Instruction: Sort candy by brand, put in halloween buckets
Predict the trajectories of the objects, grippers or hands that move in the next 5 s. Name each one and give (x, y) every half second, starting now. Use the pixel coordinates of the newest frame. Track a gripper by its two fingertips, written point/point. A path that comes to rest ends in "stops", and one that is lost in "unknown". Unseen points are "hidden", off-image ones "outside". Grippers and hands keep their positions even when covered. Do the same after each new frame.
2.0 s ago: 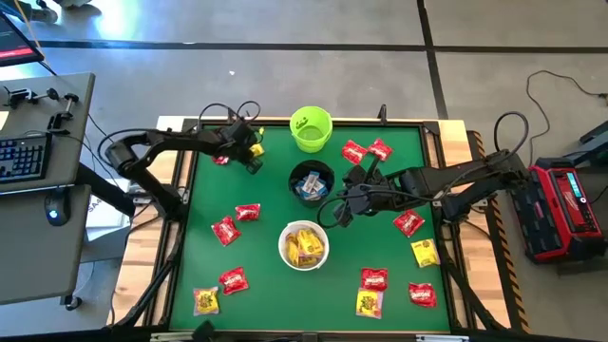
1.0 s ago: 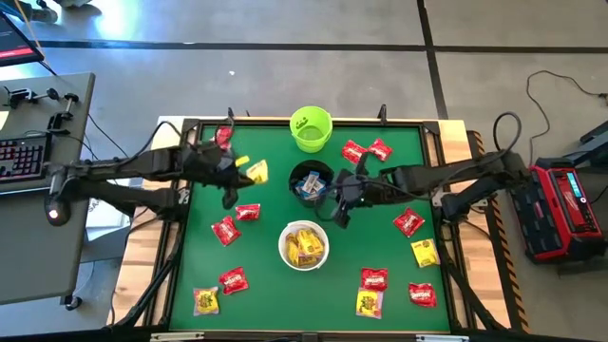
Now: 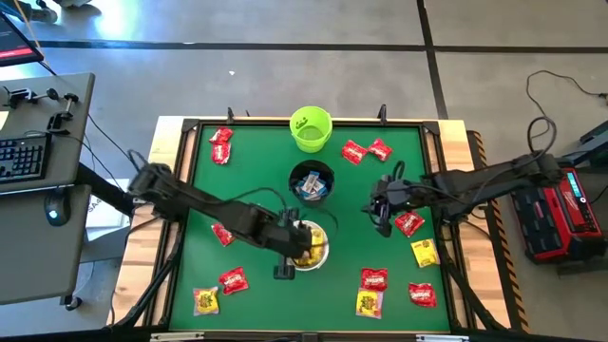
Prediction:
yellow candy packet: (425, 253) (425, 253) (425, 253) (425, 253) (424, 254) (424, 256) (424, 257) (389, 264) (324, 253) (297, 253) (297, 253)
robot's left gripper: (303, 247)/(303, 247) (301, 253)/(301, 253) (296, 255)/(296, 261) (298, 234)/(299, 243) (308, 213)/(309, 220) (298, 222)/(298, 223) (278, 210)/(278, 210) (258, 205)/(258, 205) (254, 203)/(254, 203) stops
robot's right gripper: (362, 210)/(362, 210) (366, 218)/(366, 218) (370, 221)/(370, 221) (383, 230)/(383, 229) (410, 245)/(414, 236) (417, 247)/(423, 239) (416, 249)/(416, 249) (385, 251)/(385, 251) (331, 242)/(331, 242) (293, 239)/(293, 239) (297, 233)/(298, 232)

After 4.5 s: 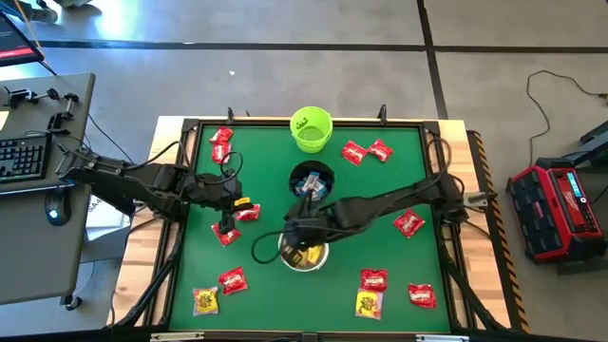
robot's left gripper: (253, 207)/(253, 207) (253, 207)/(253, 207) (254, 204)/(254, 204) (253, 203)/(253, 203) (247, 204)/(247, 204) (236, 211)/(236, 211) (221, 231)/(221, 231) (208, 250)/(208, 250) (198, 272)/(198, 272) (199, 280)/(197, 288) (193, 294)/(189, 302)
robot's right gripper: (293, 239)/(293, 239) (297, 233)/(298, 232) (291, 234)/(297, 228) (302, 245)/(302, 245) (302, 245)/(302, 244) (299, 242)/(299, 242) (300, 229)/(300, 229) (308, 216)/(308, 216) (317, 212)/(317, 212) stops

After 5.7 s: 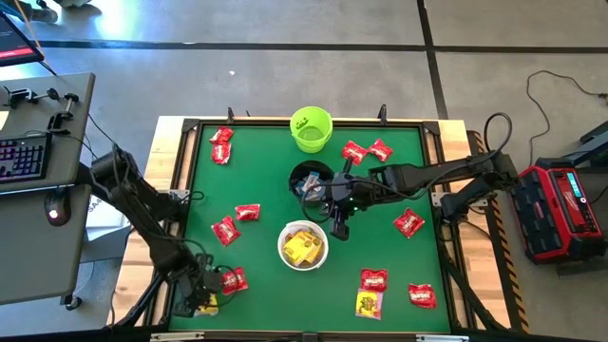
yellow and pink candy packet: (206, 301) (210, 304) (212, 299) (221, 276) (261, 242) (302, 228) (309, 239) (307, 248) stops
robot's left gripper: (203, 292)/(200, 300) (210, 293)/(208, 301) (209, 296)/(209, 297) (210, 275)/(210, 275) (256, 236)/(256, 236) (300, 224)/(300, 224) (303, 237)/(303, 238) (303, 227)/(304, 230) (289, 213)/(289, 213) (283, 216)/(283, 216) (279, 228)/(279, 228)
robot's right gripper: (321, 214)/(321, 214) (321, 214)/(321, 214) (321, 214)/(321, 214) (321, 206)/(321, 206) (333, 203)/(333, 203) (351, 199)/(351, 199) (352, 202)/(352, 202) (352, 204)/(352, 204) (348, 209)/(348, 209) (349, 231)/(349, 231) (354, 259)/(354, 258)

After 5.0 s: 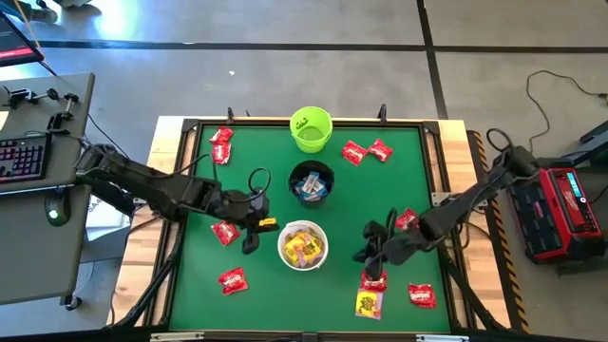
yellow and pink candy packet: (370, 303) (368, 303) (367, 302) (352, 299) (328, 295) (306, 260) (295, 234) (295, 238) (295, 242) stops
robot's left gripper: (279, 228)/(279, 228) (280, 227)/(280, 227) (281, 223)/(281, 224) (278, 223)/(278, 223) (275, 220)/(275, 220) (265, 213)/(265, 213) (265, 212)/(265, 212) (265, 212)/(265, 212) (264, 212)/(264, 212) (263, 212)/(263, 212) (261, 204)/(261, 204)
robot's right gripper: (354, 259)/(354, 258) (369, 295)/(372, 288) (366, 298)/(368, 290) (365, 294)/(365, 294) (344, 298)/(344, 298) (306, 241)/(306, 241) (307, 229)/(307, 229) (302, 237)/(307, 233) (295, 237)/(296, 237) (297, 239)/(298, 239) (294, 245)/(294, 245)

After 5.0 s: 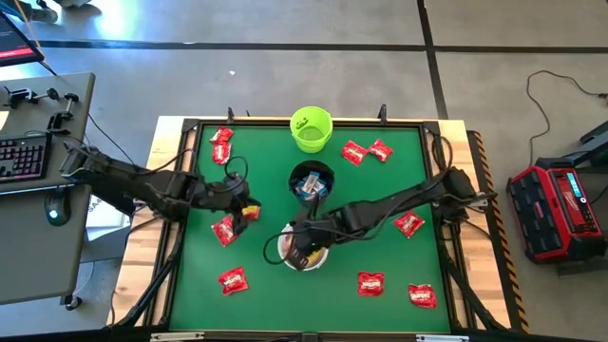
red candy packet: (220, 153) hidden hidden hidden hidden hidden (240, 142) (245, 132) (267, 121) (295, 122) (308, 128)
robot's left gripper: (261, 204)/(261, 204) (251, 179)/(251, 179) (238, 162)/(241, 164) (223, 161)/(232, 165) (218, 156)/(227, 161) (221, 158)/(224, 160) (230, 158)/(230, 158) (240, 140)/(240, 140) (261, 126)/(261, 126) (287, 124)/(287, 124) (302, 132)/(302, 132)
robot's right gripper: (294, 245)/(294, 245) (294, 219)/(294, 219) (277, 198)/(277, 198) (284, 162)/(284, 162) (285, 163)/(285, 163) (286, 164)/(286, 164) (298, 157)/(298, 157) (309, 152)/(309, 152) (311, 137)/(311, 137) (330, 151)/(330, 151) (346, 156)/(346, 156)

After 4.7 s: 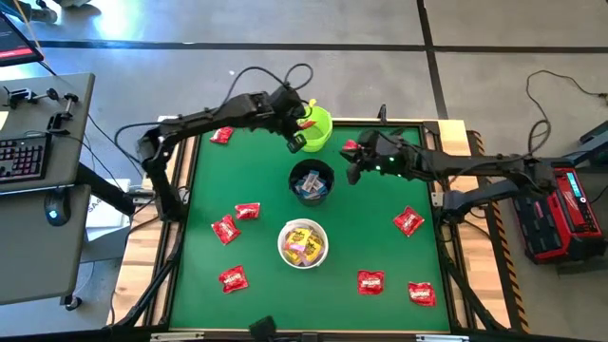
red candy packet: (305, 123) (310, 131) hidden (304, 139) (304, 139) (304, 139) (304, 139) (304, 139) (304, 139) hidden hidden
red candy packet: hidden hidden hidden hidden (380, 149) (380, 149) (381, 149) (379, 149) (365, 139) (347, 135) (329, 135)
robot's left gripper: (297, 127)/(297, 127) (303, 135)/(303, 135) (302, 134)/(303, 135) (300, 126)/(301, 128) (295, 118)/(295, 118) (284, 137)/(284, 137) (281, 145)/(281, 145) (271, 153)/(271, 153) (263, 161)/(263, 161) (258, 166)/(258, 166) (259, 166)/(259, 166)
robot's right gripper: (341, 152)/(341, 152) (346, 157)/(346, 157) (346, 156)/(346, 156) (353, 161)/(354, 160) (369, 157)/(378, 153) (372, 151)/(385, 148) (370, 147)/(382, 145) (375, 147)/(378, 146) (368, 136)/(368, 136) (337, 110)/(337, 110) (311, 117)/(311, 117)

